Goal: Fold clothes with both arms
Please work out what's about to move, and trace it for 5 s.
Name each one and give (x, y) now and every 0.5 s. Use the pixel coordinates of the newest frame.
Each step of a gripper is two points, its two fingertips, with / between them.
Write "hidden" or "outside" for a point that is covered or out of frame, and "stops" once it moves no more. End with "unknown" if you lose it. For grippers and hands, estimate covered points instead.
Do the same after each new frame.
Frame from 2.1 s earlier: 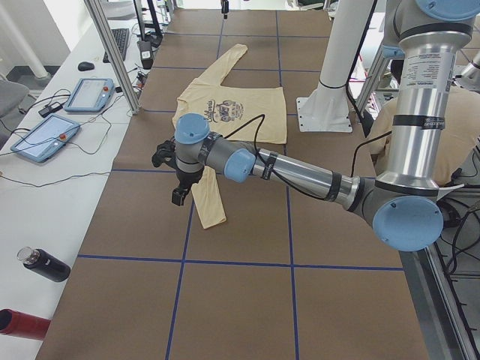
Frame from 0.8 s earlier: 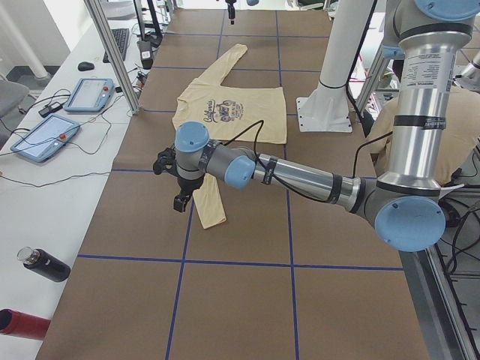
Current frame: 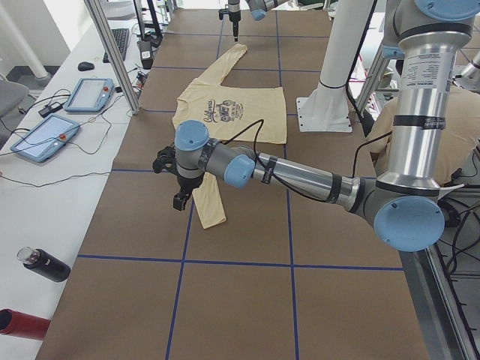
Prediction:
robot's left gripper: (183, 208)/(196, 188) (182, 207)/(196, 187) (182, 206)/(196, 186) (182, 206)/(196, 186) (183, 206)/(196, 186) (182, 203)/(196, 183) (182, 201)/(196, 181) (181, 200)/(195, 180) (182, 200)/(196, 180) (184, 200)/(198, 181) (195, 210)/(205, 191)
robot's right gripper: (236, 41)/(237, 35) (235, 44)/(237, 38) (237, 46)/(239, 40) (237, 48)/(239, 42) (238, 47)/(238, 46) (234, 46)/(234, 45) (218, 58)/(218, 58) (204, 83)/(204, 83) (196, 103)/(196, 103) (196, 115)/(197, 115) (193, 117)/(200, 112)

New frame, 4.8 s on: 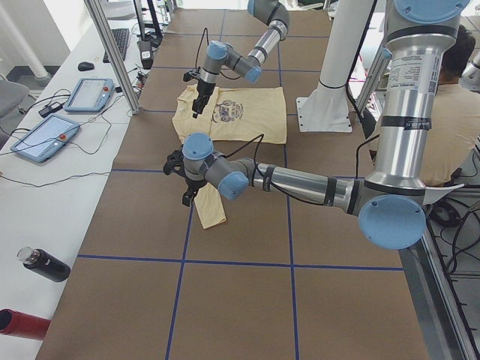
beige long-sleeve shirt: (223, 124) (223, 124) (223, 124) (223, 124) (223, 124) (224, 123) (225, 121) (225, 119) (226, 117) stops
robot's left gripper: (190, 203)/(202, 184) (197, 219)/(207, 201) (199, 230)/(206, 214) (199, 229)/(205, 217) (201, 230)/(206, 219) (204, 227)/(205, 225) (209, 197)/(209, 197) (207, 129)/(207, 129) (211, 86)/(211, 86) (210, 67)/(210, 67) (208, 68)/(208, 63)
robot's right gripper: (194, 117)/(199, 114) (193, 117)/(201, 111) (193, 116)/(201, 110) (194, 116)/(202, 110) (194, 116)/(202, 110) (194, 116)/(202, 110) (195, 106)/(202, 101) (199, 78)/(206, 74) (205, 53)/(209, 49) (209, 48)/(214, 44) (211, 51)/(216, 47)

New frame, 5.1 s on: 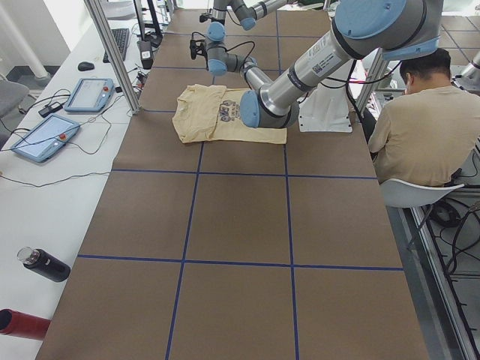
robot's left gripper: (208, 68)/(208, 62) (206, 85)/(206, 69) (204, 109)/(207, 92) (204, 121)/(207, 103) (204, 124)/(207, 105) (204, 125)/(207, 106) (204, 125)/(207, 106) (204, 124)/(206, 105) (205, 125)/(207, 106) (240, 133)/(237, 115) (279, 140)/(273, 127)
robot's right gripper: (212, 52)/(217, 48) (228, 64)/(235, 61) (248, 78)/(255, 74) (258, 84)/(267, 81) (261, 85)/(270, 82) (270, 89)/(279, 84) (274, 90)/(282, 85) (276, 91)/(282, 87) (279, 86)/(280, 86) stops

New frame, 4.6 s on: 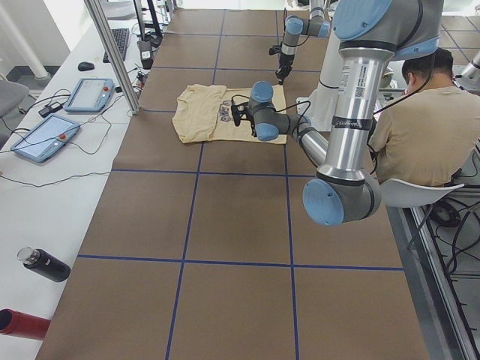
beige long-sleeve shirt: (229, 113) (229, 113) (229, 113) (229, 113) (225, 112) (221, 110) (213, 111) (206, 112) stops
robot's left gripper: (252, 134)/(248, 117) (284, 142)/(278, 130) (287, 144)/(282, 136) (286, 145)/(283, 139) (285, 138)/(285, 138) (254, 120)/(254, 120) (208, 117)/(208, 117) (189, 125)/(189, 125) (183, 131)/(183, 131) (179, 134)/(179, 134) (179, 137)/(179, 135)
robot's right gripper: (280, 85)/(280, 85) (280, 84)/(280, 84) (280, 84)/(280, 84) (280, 84)/(280, 84) (279, 82)/(279, 82) (257, 71)/(257, 71) (222, 71)/(223, 71) (200, 77)/(200, 77) (193, 81)/(193, 81) (190, 82)/(190, 82) (188, 82)/(188, 82)

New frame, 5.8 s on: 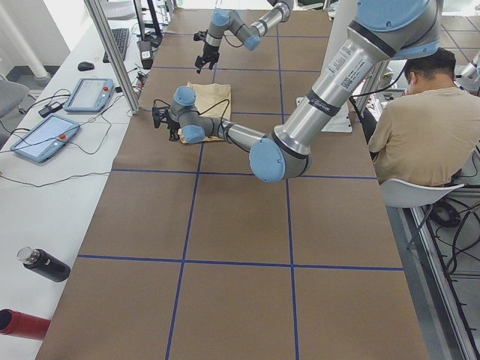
beige long-sleeve shirt: (205, 112) (205, 112) (205, 112) (205, 112) (205, 112) (205, 112) (205, 111) (219, 106) (236, 100) (249, 96) (251, 98)
robot's left gripper: (171, 140)/(170, 129) (171, 143)/(170, 132) (172, 145)/(170, 134) (173, 147)/(171, 136) (173, 149)/(172, 138) (174, 149)/(172, 138) (174, 148)/(172, 137) (187, 141)/(186, 129) (205, 129)/(203, 118) (227, 124)/(223, 112) (249, 127)/(244, 117)
robot's right gripper: (198, 73)/(208, 70) (222, 78)/(232, 75) (226, 86)/(236, 82) (227, 87)/(233, 84) (227, 86)/(230, 84) (228, 84)/(228, 84) (229, 81)/(229, 81) (247, 74)/(247, 74) (276, 71)/(276, 71) (293, 74)/(294, 73) (280, 72)/(288, 65)

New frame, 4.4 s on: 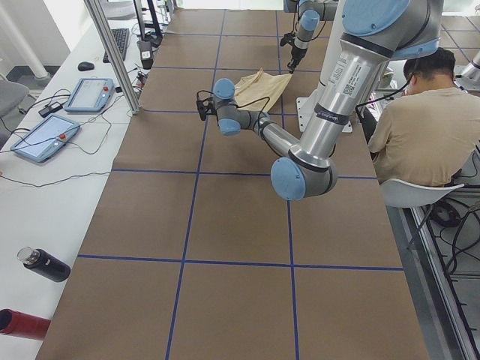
beige long-sleeve shirt: (248, 96) (250, 97) (252, 98) (250, 102) (244, 107) (237, 112) (235, 115) (232, 117) (229, 119) stops
robot's left gripper: (220, 125)/(216, 113) (244, 125)/(240, 115) (252, 128)/(249, 119) (251, 127)/(250, 123) (236, 122)/(236, 122) (203, 128)/(203, 128) (184, 131)/(184, 124) (180, 130)/(179, 120) stops
robot's right gripper: (290, 73)/(291, 73) (286, 73)/(291, 68) (272, 68)/(281, 62) (269, 67)/(279, 61) (266, 67)/(275, 60) (258, 76)/(268, 69) (258, 92)/(268, 88) (257, 100)/(268, 97) (254, 102)/(266, 100) (256, 104)/(264, 103) (260, 103)/(261, 103)

